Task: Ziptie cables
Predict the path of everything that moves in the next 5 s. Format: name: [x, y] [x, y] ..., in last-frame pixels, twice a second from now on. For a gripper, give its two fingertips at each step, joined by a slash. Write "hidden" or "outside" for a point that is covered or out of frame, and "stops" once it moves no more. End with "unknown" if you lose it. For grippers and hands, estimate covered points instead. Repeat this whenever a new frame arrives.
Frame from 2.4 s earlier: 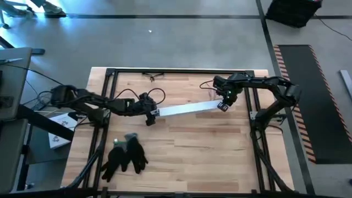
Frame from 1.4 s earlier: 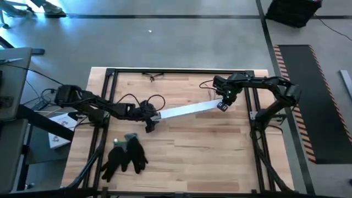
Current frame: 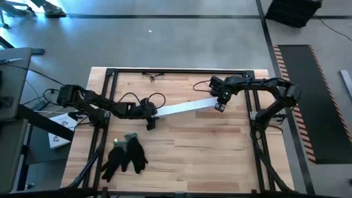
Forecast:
long white metal power supply with wires: [184, 108] [184, 108] [183, 108] [181, 109] [180, 109] [180, 109] [180, 109] [180, 108] [180, 109] [177, 109] [176, 110]
left gripper: [158, 115]/[158, 118] [157, 114]/[157, 117] [152, 113]/[152, 116] [149, 113]/[147, 115] [146, 112]/[145, 114] [147, 111]/[145, 114] [147, 111]/[146, 113] stops

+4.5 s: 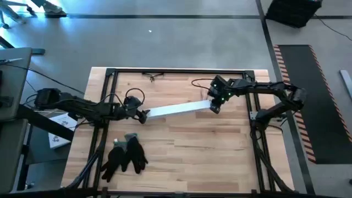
left gripper: [150, 110]/[149, 112] [148, 109]/[147, 111] [142, 111]/[141, 115] [143, 110]/[142, 117] [146, 110]/[145, 116] [147, 110]/[146, 116] [147, 110]/[146, 116] [147, 111]/[146, 118] [146, 113]/[145, 119] [147, 113]/[147, 119] [150, 113]/[150, 118]

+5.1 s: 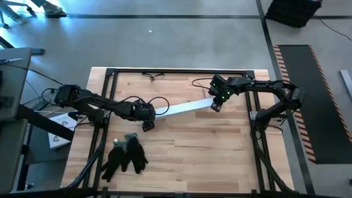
left gripper: [151, 113]/[151, 118] [151, 113]/[151, 118] [152, 113]/[152, 118] [149, 113]/[149, 119] [149, 113]/[149, 119] [149, 113]/[149, 118] [150, 112]/[150, 118] [147, 112]/[147, 118] [145, 114]/[145, 119] [141, 115]/[141, 121] [143, 113]/[142, 119]

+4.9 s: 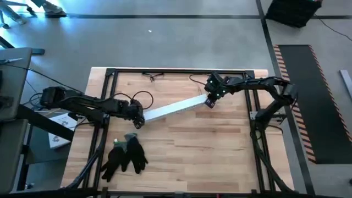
left gripper: [142, 114]/[142, 119] [144, 111]/[144, 117] [139, 113]/[139, 118] [142, 111]/[141, 117] [143, 109]/[142, 114] [144, 109]/[143, 115] [141, 110]/[140, 115] [143, 108]/[142, 113] [145, 107]/[144, 112] stops
right gripper: [206, 97]/[207, 101] [205, 99]/[206, 103] [206, 99]/[208, 103] [206, 97]/[207, 101] [205, 97]/[206, 101] [204, 98]/[206, 102] [207, 96]/[208, 100] [202, 96]/[203, 100] [207, 95]/[209, 99] [212, 94]/[214, 98] [212, 94]/[214, 98]

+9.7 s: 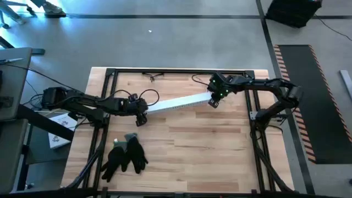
right gripper: [210, 96]/[212, 100] [209, 96]/[210, 100] [208, 95]/[209, 99] [206, 95]/[208, 98] [207, 95]/[209, 99] [207, 95]/[209, 99] [205, 94]/[207, 98] [204, 93]/[206, 97] stops

